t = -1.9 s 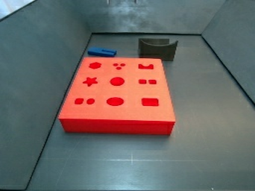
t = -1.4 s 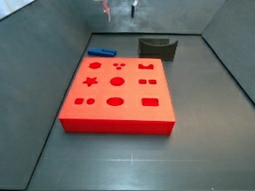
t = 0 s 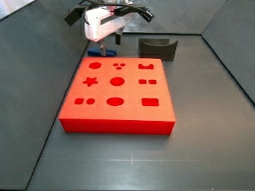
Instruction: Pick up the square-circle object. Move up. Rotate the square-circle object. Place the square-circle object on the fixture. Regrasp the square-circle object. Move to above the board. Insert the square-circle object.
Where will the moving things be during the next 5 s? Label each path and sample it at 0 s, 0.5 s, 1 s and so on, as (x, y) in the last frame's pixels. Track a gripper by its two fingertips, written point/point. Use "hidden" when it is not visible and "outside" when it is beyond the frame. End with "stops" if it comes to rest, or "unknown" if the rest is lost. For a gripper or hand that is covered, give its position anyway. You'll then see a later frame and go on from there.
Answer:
blue square-circle peg: (102, 52) (102, 52) (102, 52) (102, 51) (103, 51) (102, 49) (103, 38) (105, 25) (108, 22) (110, 22) (113, 22)
gripper: (118, 46)/(105, 55) (117, 49)/(105, 58) (117, 51)/(105, 60) (113, 53)/(108, 58) (113, 53)/(107, 58) (112, 52)/(107, 56) (112, 41)/(106, 45) (117, 24)/(111, 27) (118, 25)/(110, 27) stops

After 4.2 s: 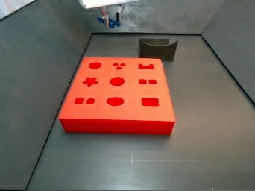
blue square-circle peg: (109, 22) (111, 22) (114, 22) (116, 22) (119, 22) (120, 23) (121, 24) (121, 25) (121, 26) (119, 27) (116, 28)
gripper: (118, 25)/(109, 27) (119, 25)/(109, 26) (119, 26)/(109, 26) (118, 27)/(109, 25) (117, 27)/(111, 24) (116, 28)/(112, 24) (114, 28)/(114, 24) (112, 28)/(116, 24) (111, 27)/(117, 24) (110, 27)/(118, 25) (109, 26)/(119, 25)

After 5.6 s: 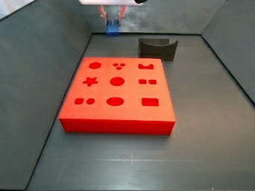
blue square-circle peg: (113, 28) (112, 39) (113, 49) stops
gripper: (109, 26)/(119, 26) (109, 37)/(119, 37) (109, 47)/(119, 47) (104, 46)/(125, 45) (103, 33)/(126, 33) (102, 23)/(125, 22) (103, 29)/(123, 24) (106, 30)/(121, 23) (109, 31)/(118, 22) (113, 31)/(114, 22) (117, 31)/(110, 22)

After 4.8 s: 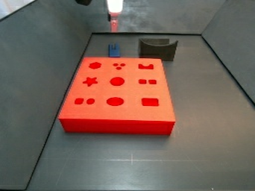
blue square-circle peg: (114, 51) (114, 51) (114, 51) (114, 51) (114, 51) (114, 51) (114, 51) (113, 50) (113, 41) (113, 30) (116, 17)
gripper: (116, 31)/(112, 22) (119, 31)/(108, 23) (123, 29)/(105, 24) (124, 28)/(103, 25) (125, 27)/(102, 26) (124, 35)/(102, 34) (124, 46)/(103, 45) (119, 50)/(110, 49) (119, 39)/(109, 39) (120, 28)/(109, 28) (119, 12)/(108, 12)

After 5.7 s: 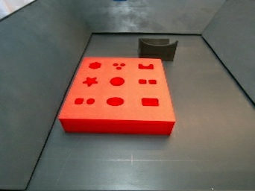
blue square-circle peg: (120, 0) hidden hidden (153, 0) (157, 0) (160, 0) (159, 19) (159, 35) (159, 45) stops
gripper: outside outside outside (157, 1)/(145, 1) (164, 2)/(152, 2) (165, 5)/(154, 5) (162, 27)/(152, 27) (161, 43)/(151, 43) (168, 49)/(146, 49) (171, 34)/(148, 34) (175, 20)/(150, 19)

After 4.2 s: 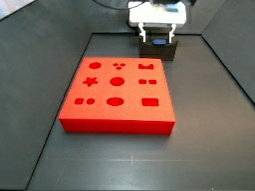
gripper: (169, 44)/(147, 44) (172, 29)/(149, 28) (177, 15)/(151, 13) (183, 2)/outside (182, 2)/outside (181, 1)/outside outside outside (175, 3)/(148, 1) (170, 24)/(145, 23) (167, 40)/(145, 40)

